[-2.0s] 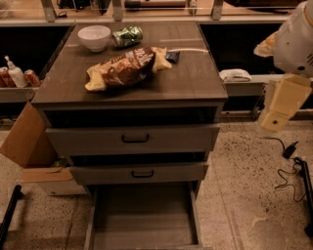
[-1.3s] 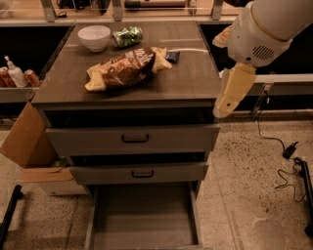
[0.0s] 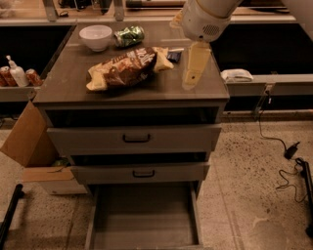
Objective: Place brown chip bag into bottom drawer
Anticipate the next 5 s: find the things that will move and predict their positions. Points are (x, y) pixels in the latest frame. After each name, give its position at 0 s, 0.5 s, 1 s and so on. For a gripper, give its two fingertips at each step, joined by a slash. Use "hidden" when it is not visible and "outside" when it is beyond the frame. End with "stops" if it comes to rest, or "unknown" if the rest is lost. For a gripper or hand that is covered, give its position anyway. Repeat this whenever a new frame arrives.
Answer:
brown chip bag: (127, 69) (127, 69) (127, 69) (127, 69) (127, 69) (127, 69) (127, 69) (126, 69) (127, 68) (129, 64) (130, 62)
robot gripper: (187, 87)/(171, 24) (165, 83)/(150, 22) (158, 83)/(143, 22) (150, 86)/(133, 27) (141, 89)/(123, 33) (134, 92)/(115, 40) (128, 89)/(113, 52) (123, 83)/(112, 64) (119, 77)/(112, 62) (117, 69)/(111, 54) (117, 64)/(112, 48)

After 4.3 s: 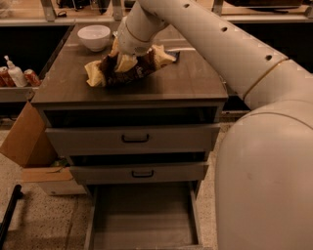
brown chip bag: (129, 66) (130, 62) (131, 62) (130, 65) (127, 72) (119, 85) (114, 90) (104, 118) (99, 133) (95, 142) (94, 160)
robot gripper: (117, 71)/(111, 58) (117, 65)/(111, 50) (117, 63)/(112, 46) (117, 67)/(112, 50) (114, 74)/(109, 58) (110, 87)/(103, 71) (107, 92)/(100, 76) (102, 121)/(93, 107) (98, 136)/(88, 122) (94, 145)/(84, 129) (92, 163)/(82, 147)

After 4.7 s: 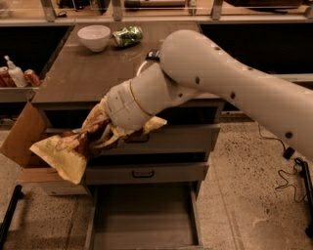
brown chip bag: (94, 145) (94, 167) (94, 190) (95, 206) (105, 221) (109, 226) (110, 230) (111, 229) (116, 223) (125, 222) (129, 219)
robot gripper: (92, 147)/(82, 131) (92, 170)/(83, 155) (91, 193)/(83, 179) (91, 210)/(84, 196) (102, 227)/(94, 213) (108, 237)/(102, 223) (110, 242)/(103, 228) (111, 242)/(105, 229) (117, 238)/(112, 226) (126, 231)/(121, 221) (128, 225)/(124, 214)

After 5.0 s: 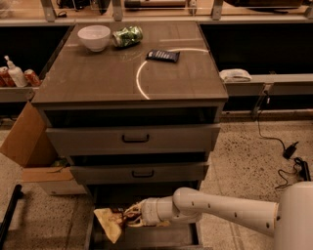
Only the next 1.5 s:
brown chip bag: (129, 219) (131, 219) (135, 226) (138, 233)
robot gripper: (128, 225)/(124, 214) (127, 222)/(124, 212) (127, 227)/(125, 206) (127, 232)/(125, 201)

